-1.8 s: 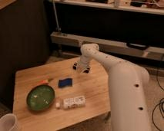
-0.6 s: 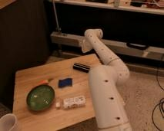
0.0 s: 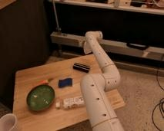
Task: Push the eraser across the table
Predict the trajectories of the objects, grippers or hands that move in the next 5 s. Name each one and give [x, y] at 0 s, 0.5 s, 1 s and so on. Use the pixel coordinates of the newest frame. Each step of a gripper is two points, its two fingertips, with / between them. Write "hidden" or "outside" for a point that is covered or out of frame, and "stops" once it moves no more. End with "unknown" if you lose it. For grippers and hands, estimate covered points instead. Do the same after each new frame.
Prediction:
black striped eraser: [81, 68] [81, 68] [81, 68] [81, 68] [81, 69] [80, 72] [79, 72] stops
robot's right gripper: [85, 53]/[84, 53] [84, 61]/[84, 60] [83, 63]/[82, 62] [82, 63]/[81, 62] [82, 65]/[81, 65] [80, 68]/[80, 68] [77, 70]/[76, 70] [79, 63]/[79, 62] [80, 55]/[80, 54] [80, 62]/[80, 61] [81, 66]/[80, 65]

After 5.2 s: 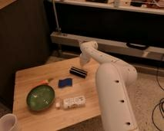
black striped eraser: [78, 72] [78, 72] [78, 73] [71, 79] [67, 84] stops
blue sponge: [65, 83] [65, 83] [65, 83] [63, 85] [59, 89] stops
robot's right gripper: [81, 66]/[80, 65] [81, 68]/[80, 68] [79, 71]/[78, 70] [72, 76]/[71, 76] [65, 81]/[64, 81] [65, 81]/[64, 80] [70, 68]/[69, 67] [73, 62]/[72, 62] [72, 62]/[72, 62] [70, 66]/[69, 65] [70, 76]/[69, 76]

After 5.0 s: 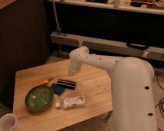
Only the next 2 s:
black striped eraser: [66, 84] [66, 84] [66, 84] [65, 87] [58, 99]
blue sponge: [58, 89] [58, 89] [58, 89] [55, 91] [48, 96]
green bowl: [39, 99] [39, 99] [39, 99] [37, 100] [30, 104]
clear bottle with white label: [71, 103] [71, 103] [71, 103] [71, 103] [71, 107]
robot's right gripper: [70, 76]/[69, 76] [68, 77]/[68, 77] [67, 79]/[67, 78] [64, 83]/[63, 83] [61, 96]/[60, 96]

